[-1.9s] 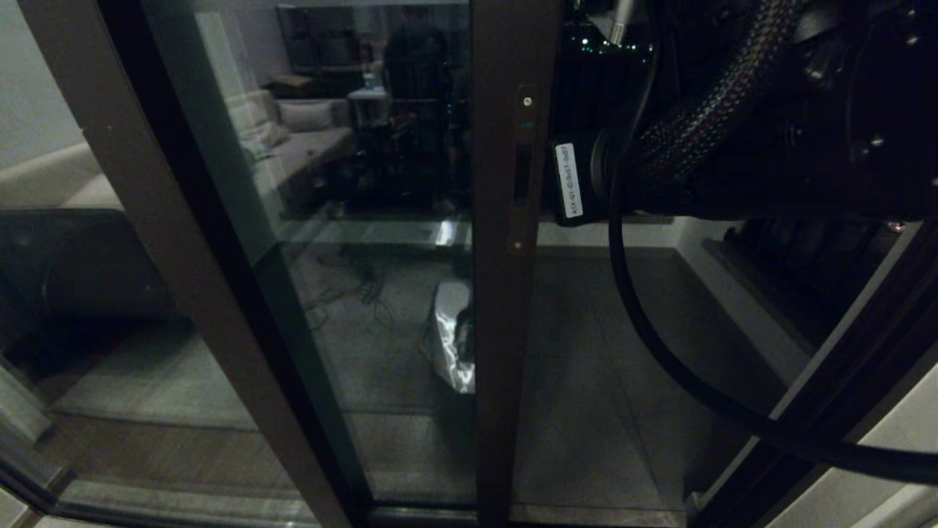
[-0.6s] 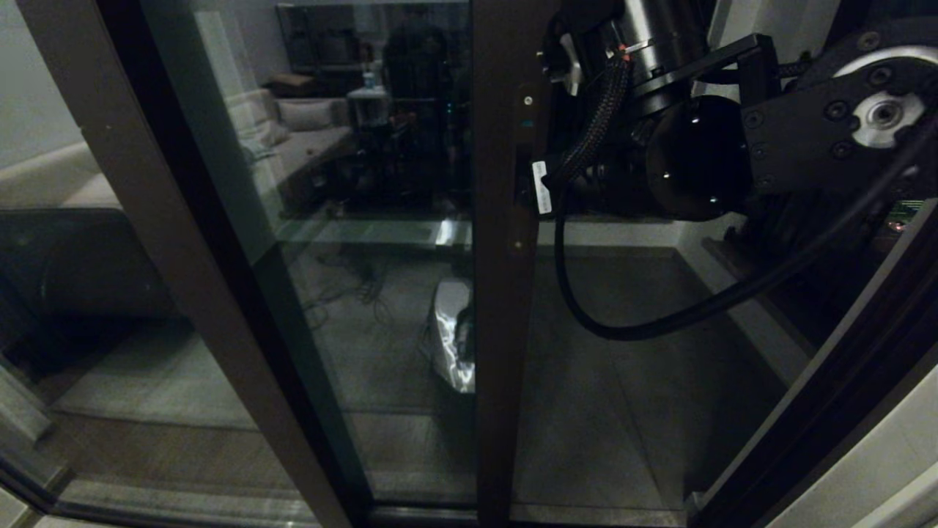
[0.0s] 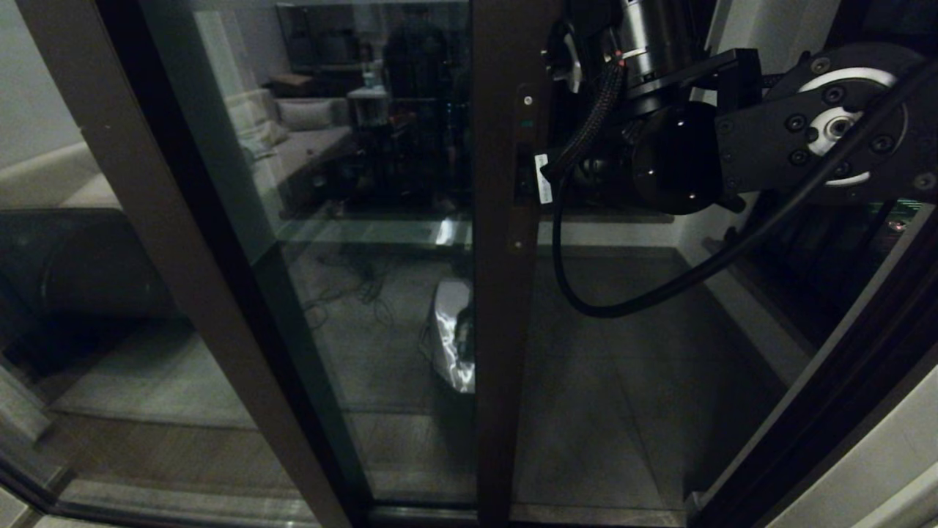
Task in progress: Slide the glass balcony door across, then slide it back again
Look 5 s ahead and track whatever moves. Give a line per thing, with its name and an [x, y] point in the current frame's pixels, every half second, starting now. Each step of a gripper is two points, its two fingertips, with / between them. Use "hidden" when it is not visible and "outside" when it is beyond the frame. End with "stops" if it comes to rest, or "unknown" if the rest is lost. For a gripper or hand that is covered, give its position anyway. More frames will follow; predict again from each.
dark-framed sliding glass door: [314, 242] [314, 242] [314, 242] [314, 242] [315, 242] [317, 242] [321, 244] [334, 245] [349, 245] [364, 245] [380, 245]
robot's right gripper: [539, 163]/[542, 162] [536, 165]/[539, 164] [543, 164]/[546, 164] [556, 158]/[558, 158] [567, 157]/[569, 156] [577, 157]/[579, 157] [590, 155]/[593, 155] [606, 156]/[608, 156] [634, 158]/[637, 157] [660, 160]/[662, 160] [681, 164]/[684, 163]

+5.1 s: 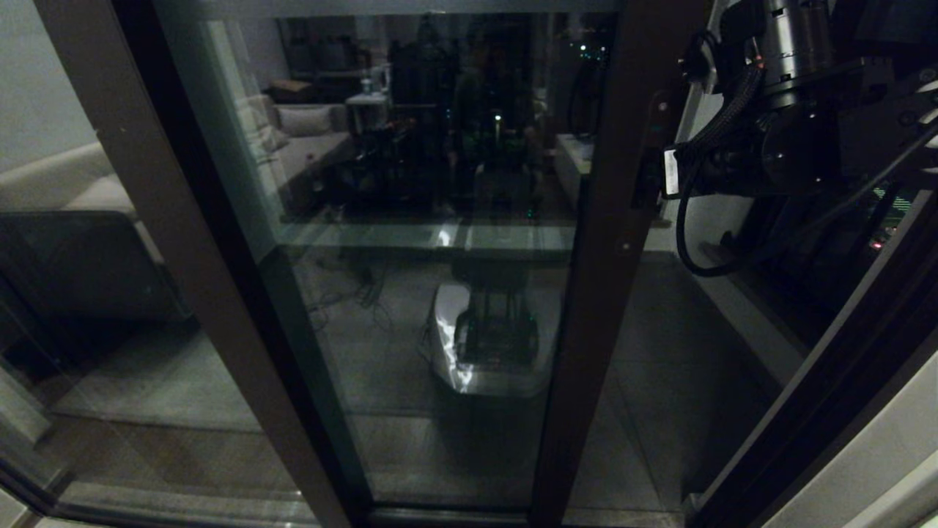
dark-framed sliding glass door: [384, 245] [398, 245] [419, 245] [441, 245] [457, 245] [468, 245] [487, 245] [506, 245] [521, 243] [533, 242] [545, 242]
robot's right gripper: [688, 164]/[691, 164] [719, 163]/[722, 162] [751, 164]/[754, 163] [782, 164]/[786, 163] [809, 165]/[813, 165] [840, 167]/[844, 166] [867, 165]/[871, 165] [896, 164]/[900, 164] [927, 165]/[930, 165] outside outside

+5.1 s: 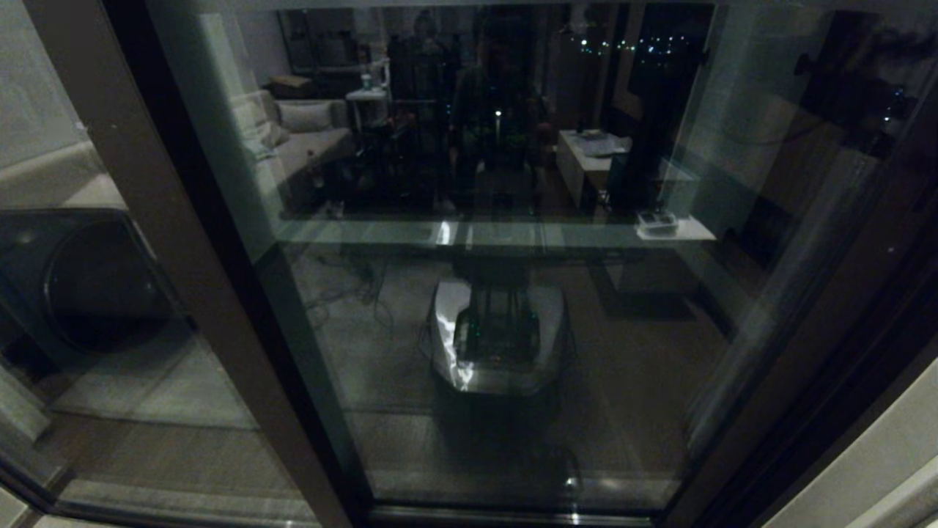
robot's right gripper: outside outside outside outside outside outside outside [930, 175]/[934, 175] [926, 165]/[930, 166] [914, 164]/[918, 164] [911, 165]/[915, 166]

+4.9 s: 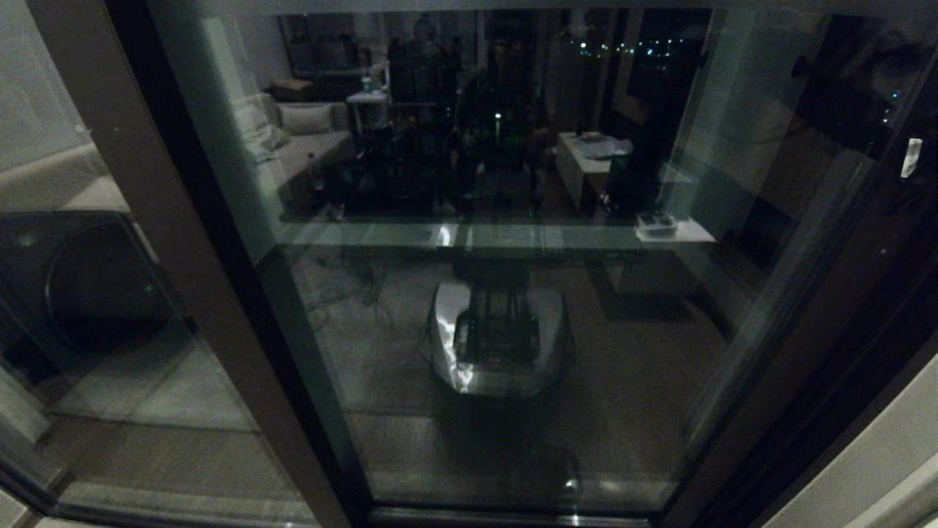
dark-framed sliding glass door: [550, 241] [552, 242] [560, 242] [568, 242] stops
robot's right gripper: [911, 166]/[915, 166] [923, 165]/[926, 166] [937, 163]/outside outside outside outside outside outside outside outside outside

